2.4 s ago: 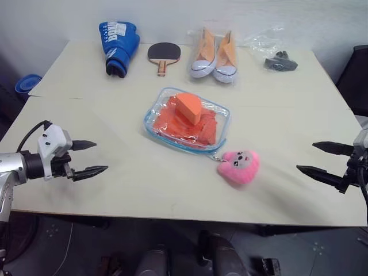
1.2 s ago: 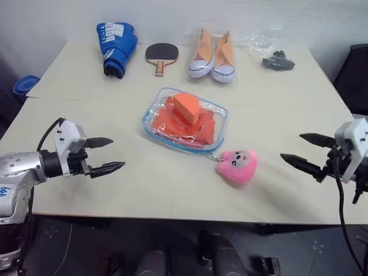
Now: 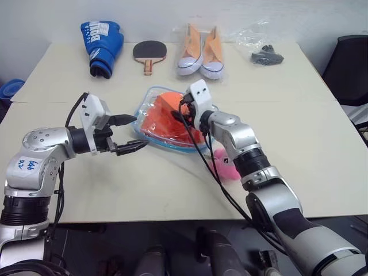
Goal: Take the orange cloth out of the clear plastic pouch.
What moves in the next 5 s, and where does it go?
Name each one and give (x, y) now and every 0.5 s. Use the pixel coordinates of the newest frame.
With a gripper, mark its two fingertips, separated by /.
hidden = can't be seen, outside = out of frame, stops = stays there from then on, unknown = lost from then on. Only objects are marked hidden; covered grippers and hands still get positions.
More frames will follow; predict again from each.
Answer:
orange foam wedge: (174, 107) (233, 127) (307, 152) (313, 157) (319, 159) (318, 159) (320, 160) (319, 160) stops
clear plastic pouch with blue zipper: (175, 120) (177, 120) (180, 121) (185, 121) (190, 120) (189, 124) (186, 139) (184, 139) stops
orange cloth: (173, 121) (175, 121) (178, 121) (183, 121) (188, 121) (187, 124) (184, 139) (183, 139) stops
pink plush keychain: (227, 164) (228, 164) (229, 163) (235, 165) (241, 167) (241, 166) (245, 168) (244, 168) (242, 169) (245, 165) (220, 163)
left gripper: (137, 118)/(149, 141) (156, 121)/(165, 147) (178, 125)/(183, 154) (161, 120)/(162, 147) (152, 118)/(151, 138) (153, 131)/(153, 134) (150, 153)/(151, 159) (152, 147)/(155, 171) (155, 141)/(153, 174) (159, 140)/(158, 172) (161, 141)/(160, 172)
right gripper: (187, 103)/(172, 113) (244, 123)/(230, 130) (317, 148)/(300, 155) (287, 146)/(271, 166) (257, 141)/(246, 172) (256, 146)/(245, 176) (255, 150)/(245, 180) (262, 148)/(247, 170) (259, 161)/(239, 168) (258, 160)/(246, 164) (229, 159)/(228, 166)

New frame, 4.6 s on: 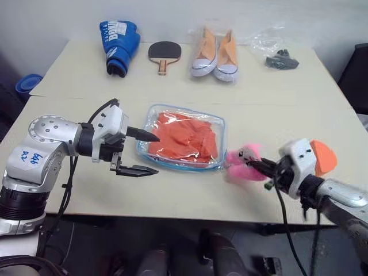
clear plastic pouch with blue zipper: (183, 138) (181, 138) (179, 138) (178, 138) (178, 138) (177, 139) (177, 138) (188, 142) (201, 148) (213, 152) (212, 152)
orange cloth: (183, 138) (180, 138) (178, 137) (178, 137) (177, 138) (177, 139) (175, 138) (186, 142) (200, 148) (212, 151) (210, 152)
pink plush keychain: (246, 163) (214, 163) (190, 177) (186, 180) (185, 181) (181, 187) (182, 188) (166, 171) (145, 149) (125, 128) (135, 147)
left gripper: (160, 140)/(159, 172) (161, 141)/(161, 172) (166, 147)/(165, 178) (179, 156)/(177, 185) (192, 168)/(190, 191) (179, 186)/(181, 190) (179, 188)/(181, 191) (163, 169)/(165, 172) (144, 145)/(145, 149) (125, 124)/(127, 127) (132, 136)/(140, 148)
right gripper: (258, 159)/(248, 163) (222, 159)/(223, 167) (190, 168)/(193, 182) (198, 162)/(202, 185) (217, 154)/(219, 181) (203, 155)/(206, 178) (200, 163)/(201, 170) (215, 171)/(216, 173) (234, 177)/(235, 180) (252, 183)/(252, 185) (247, 170)/(251, 186)

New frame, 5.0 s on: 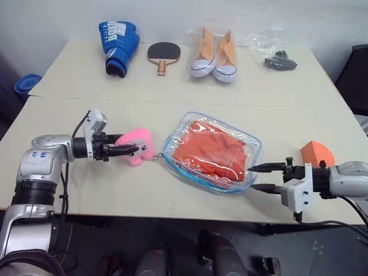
clear plastic pouch with blue zipper: (212, 152) (212, 152) (215, 153) (220, 151) (220, 151) (219, 152) (230, 149) (232, 147) (233, 147) (233, 147) (232, 143)
orange cloth: (210, 152) (210, 152) (213, 152) (217, 151) (217, 151) (217, 152) (228, 150) (230, 148) (231, 147) (231, 147) (229, 144)
pink plush keychain: (135, 147) (133, 148) (136, 150) (140, 150) (140, 150) (141, 149) (156, 154) (160, 156) (161, 157) stops
left gripper: (132, 136)/(140, 148) (104, 128)/(115, 143) (176, 134)/(169, 162) (181, 136)/(174, 158) (186, 141)/(181, 159) (183, 153)/(182, 156) (200, 149)/(201, 151) (204, 150)/(205, 152) (206, 150)/(208, 152) (207, 150)/(208, 152) (209, 148)/(210, 150)
right gripper: (247, 170)/(251, 186) (270, 159)/(262, 193) (244, 158)/(232, 189) (243, 160)/(230, 189) (243, 161)/(231, 191) (244, 162)/(231, 191) (235, 170)/(225, 190) (233, 163)/(225, 173) (229, 160)/(222, 171) (225, 159)/(220, 170) (224, 153)/(220, 163)

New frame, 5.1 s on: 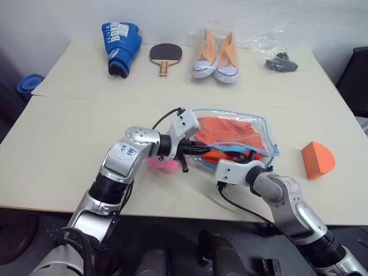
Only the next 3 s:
orange foam wedge: (317, 160) (317, 160) (317, 159) (318, 160) (329, 163) (336, 164) (337, 163)
clear plastic pouch with blue zipper: (231, 142) (230, 141) (234, 142) (224, 133) (197, 113) (189, 114) (195, 124)
orange cloth: (228, 143) (227, 142) (221, 164) (230, 181) (269, 173) (288, 159) (286, 153)
pink plush keychain: (164, 157) (164, 157) (168, 153) (168, 152) (159, 144) (155, 147) (156, 156)
left gripper: (210, 148)/(211, 150) (208, 148)/(209, 150) (198, 133)/(199, 136) (181, 121)/(182, 124) (164, 120)/(165, 123) (158, 130)/(159, 132) (158, 139)/(159, 141)
right gripper: (224, 152)/(220, 161) (223, 155)/(221, 158) (225, 184)/(226, 187) (250, 190)/(251, 193) (288, 187)/(288, 189) (299, 179)/(297, 181) (294, 169)/(292, 171)

